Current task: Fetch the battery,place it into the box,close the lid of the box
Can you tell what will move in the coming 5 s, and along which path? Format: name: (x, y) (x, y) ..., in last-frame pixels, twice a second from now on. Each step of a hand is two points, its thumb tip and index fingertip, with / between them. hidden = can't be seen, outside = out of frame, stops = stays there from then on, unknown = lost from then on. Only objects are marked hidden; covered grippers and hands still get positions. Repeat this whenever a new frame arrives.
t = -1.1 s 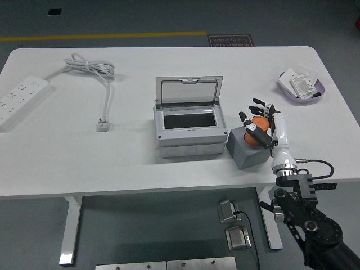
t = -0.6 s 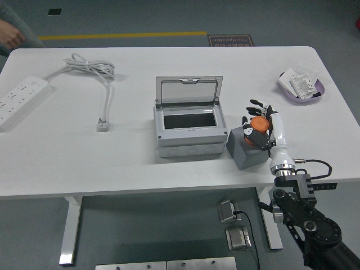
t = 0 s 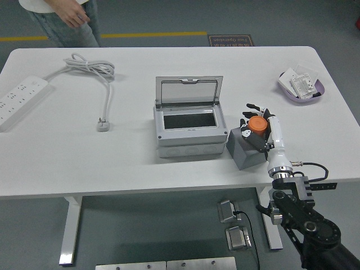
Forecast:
orange cylindrical battery: (255, 130) (256, 130) (255, 129) (251, 119) (222, 97) (188, 104) (188, 111) (186, 114) (185, 122) stops
white and black robot hand: (242, 120)/(247, 105) (247, 123)/(246, 111) (246, 122)/(245, 113) (239, 112)/(238, 102) (208, 97)/(205, 87) (177, 112)/(172, 103) (179, 118)/(174, 110) (173, 121)/(170, 110) (158, 124)/(165, 96) (157, 110)/(167, 81) (164, 79)/(176, 53)
human hand on the left: (89, 20)/(83, 24) (148, 29)/(151, 37) (173, 51)/(173, 62) (179, 74)/(178, 92) (177, 77)/(178, 98) (178, 76)/(178, 97) (178, 76)/(178, 97) (178, 76)/(178, 97) (178, 76)/(178, 97) (178, 77)/(178, 98) (181, 78)/(179, 99)
human hand on the right: outside (173, 32)/(176, 34) (194, 45)/(196, 51) (189, 74)/(193, 94) (192, 75)/(195, 98) (191, 72)/(195, 96) (192, 72)/(195, 96) (192, 72)/(195, 96) (192, 72)/(195, 96) stops

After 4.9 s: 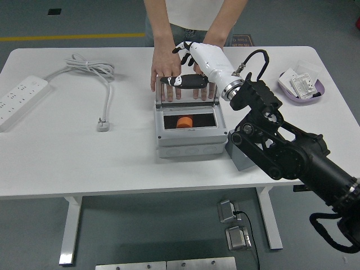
transparent hinged box lid: (188, 91) (188, 92) (189, 99) (190, 112) (190, 121) stops
white and black robot hand: (161, 80)/(173, 52) (170, 84)/(183, 63) (168, 101)/(180, 82) (162, 117)/(175, 98) (165, 124)/(177, 106) (177, 107)/(192, 91) (224, 74)/(243, 61) (317, 37)/(339, 17) outside outside (358, 40)/(314, 9)
human hand on the left: (180, 78)/(179, 98) (183, 77)/(179, 99) (183, 74)/(179, 98) (182, 71)/(178, 96) (150, 54)/(147, 66) (39, 0)/(35, 4) outside outside outside outside outside
human hand on the right: (195, 72)/(196, 98) (195, 71)/(196, 96) (195, 70)/(196, 92) (193, 72)/(196, 90) (179, 63)/(181, 82) (121, 31)/(125, 42) outside outside outside outside outside

